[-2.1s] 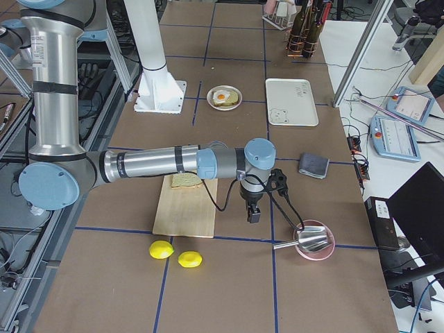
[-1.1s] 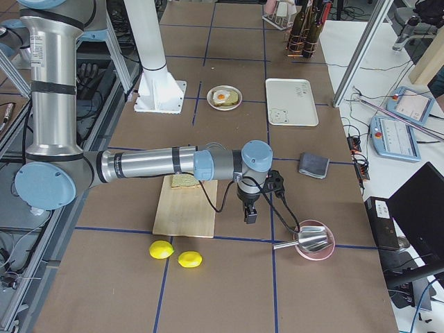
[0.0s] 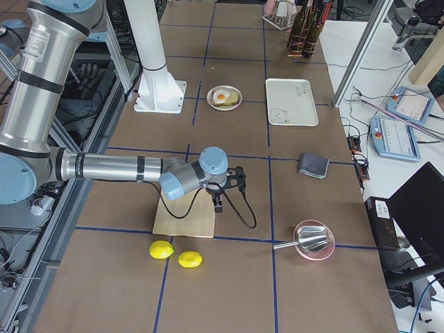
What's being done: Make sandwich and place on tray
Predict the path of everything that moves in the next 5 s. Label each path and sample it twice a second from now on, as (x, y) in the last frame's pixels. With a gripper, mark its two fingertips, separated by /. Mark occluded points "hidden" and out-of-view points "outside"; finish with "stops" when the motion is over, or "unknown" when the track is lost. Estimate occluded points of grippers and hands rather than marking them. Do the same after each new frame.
plain bread slice: hidden hidden hidden (189, 179) (189, 179) (188, 178) hidden hidden hidden (222, 99) (222, 96)
robot's right gripper: (217, 188)/(220, 209) (201, 178)/(201, 198) (193, 175)/(192, 192) (192, 176)/(191, 189) (190, 182)/(190, 186) (188, 183)/(188, 183) (188, 173)/(188, 174) (197, 157)/(197, 158) (222, 118)/(222, 119) (225, 99)/(225, 100) (224, 97)/(224, 97)

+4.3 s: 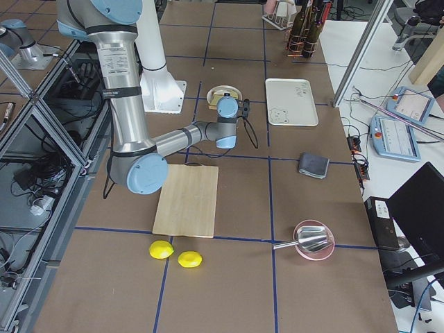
robot's left gripper: outside outside outside outside outside (252, 9)/(249, 12) (239, 34)/(239, 36) (223, 66)/(225, 68) (219, 79)/(220, 81) (218, 83)/(219, 85) (219, 84)/(220, 86)
robot's right gripper: (225, 104)/(225, 104) (225, 97)/(225, 97) (225, 98)/(225, 99) (226, 98)/(226, 99) (229, 90)/(229, 104) (238, 95)/(238, 112) (249, 103)/(246, 121) (249, 107)/(246, 126) (247, 107)/(243, 126) stops

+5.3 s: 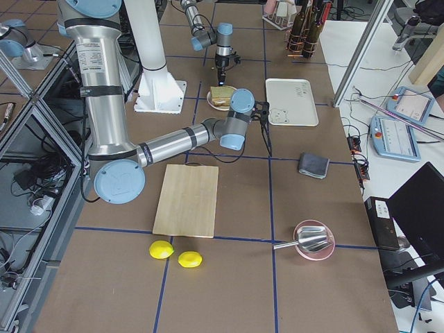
plain bread slice: (223, 92) (223, 92) (224, 91) (226, 90) (231, 89) (261, 90) (288, 91) (285, 95) stops
white plate with bread and fried egg: (224, 98) (224, 97) (225, 96) (228, 95) (232, 94) (262, 94) (288, 95) (287, 99) stops
robot's left gripper: (220, 85)/(221, 87) (222, 87)/(222, 88) (222, 88)/(222, 88) (223, 87)/(223, 87) (239, 77)/(239, 78) (267, 78)/(267, 78) (276, 85)/(277, 85) (275, 89)/(275, 90) (273, 92)/(274, 92) (271, 87)/(276, 88) (260, 63)/(261, 64)
robot's right gripper: (245, 107)/(242, 126) (245, 107)/(241, 126) (244, 106)/(240, 125) (243, 106)/(240, 125) (241, 106)/(238, 125) (239, 106)/(236, 125) (238, 105)/(235, 125) (238, 105)/(235, 124) (238, 105)/(234, 124) (239, 106)/(235, 125) (248, 119)/(242, 139)

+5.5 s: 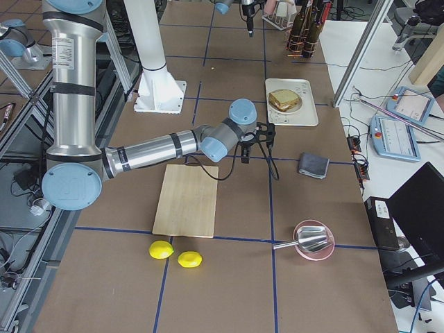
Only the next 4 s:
robot's left gripper: (252, 24)/(250, 26) outside outside stops
robot's right gripper: (249, 146)/(248, 166) (241, 176)/(245, 198) (234, 182)/(237, 205) (231, 187)/(234, 210) (231, 189)/(234, 212) (230, 190)/(233, 213) stops

